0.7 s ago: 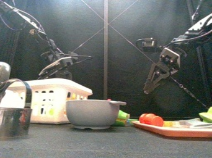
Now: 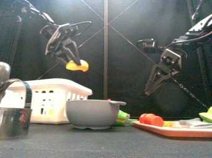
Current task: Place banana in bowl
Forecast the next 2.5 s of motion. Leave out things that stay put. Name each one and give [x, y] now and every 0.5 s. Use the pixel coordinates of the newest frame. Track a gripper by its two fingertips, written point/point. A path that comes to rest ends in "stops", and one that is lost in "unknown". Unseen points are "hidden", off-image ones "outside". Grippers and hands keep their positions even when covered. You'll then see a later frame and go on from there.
yellow toy banana: [77, 66] [86, 76] [95, 87] [95, 95] [91, 102] hidden
left gripper: [79, 65]/[72, 65] [88, 77]/[81, 76] [97, 89]/[89, 87] [96, 97]/[88, 94] [92, 104]/[84, 101] [93, 105]/[81, 101]

